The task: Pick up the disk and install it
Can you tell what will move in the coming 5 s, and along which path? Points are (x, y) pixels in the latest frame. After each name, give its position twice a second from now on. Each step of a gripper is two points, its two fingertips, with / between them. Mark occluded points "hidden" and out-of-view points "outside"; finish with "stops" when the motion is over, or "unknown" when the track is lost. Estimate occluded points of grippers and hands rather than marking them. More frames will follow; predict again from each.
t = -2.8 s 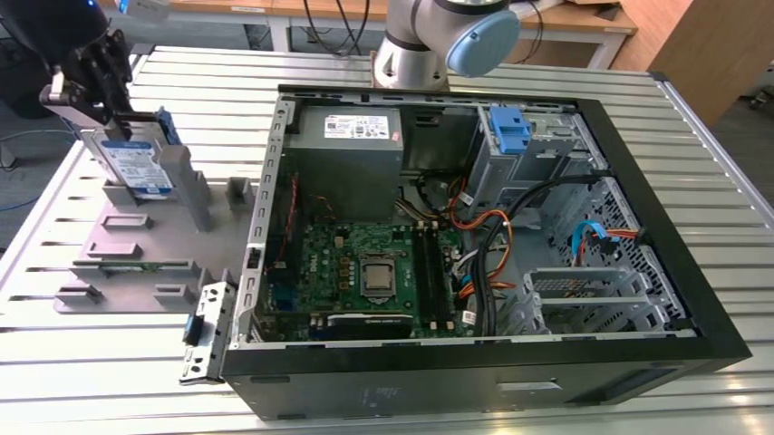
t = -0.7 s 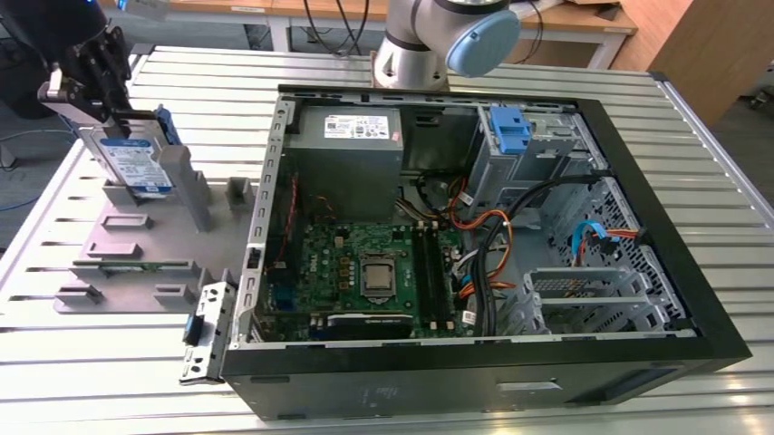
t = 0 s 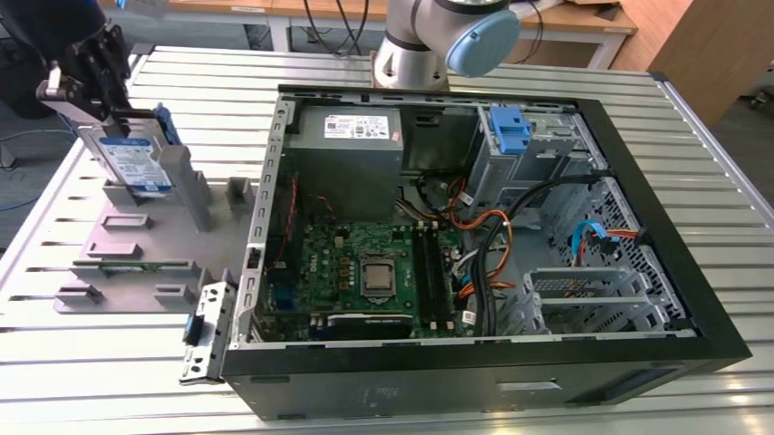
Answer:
hard disk in blue caddy: (129, 150) (129, 148) (127, 146) (126, 143) (124, 140) (123, 137) (121, 135) stops
gripper: (130, 121)/(122, 135) (129, 119)/(121, 133) (128, 117)/(120, 131) (126, 114)/(118, 128) (124, 110)/(116, 124) (122, 106)/(113, 120) (120, 103)/(112, 117) stops

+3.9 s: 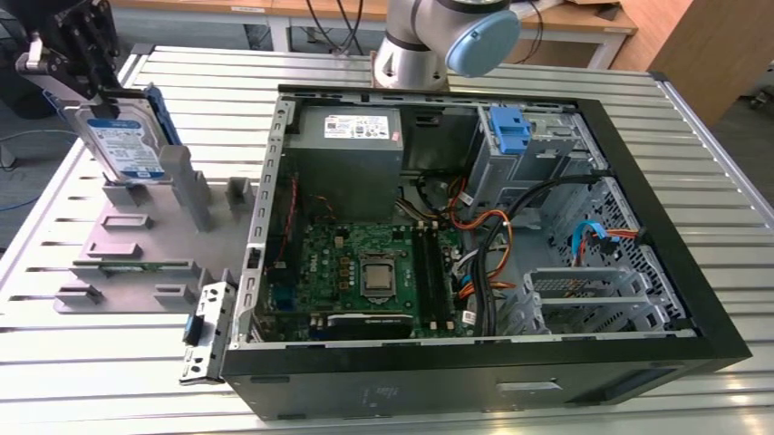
gripper: (119, 102)/(111, 116) (119, 101)/(111, 115) (119, 101)/(110, 115) (117, 99)/(109, 113) (117, 98)/(109, 112) (117, 98)/(108, 111) (116, 96)/(107, 110) (114, 93)/(105, 106) stops

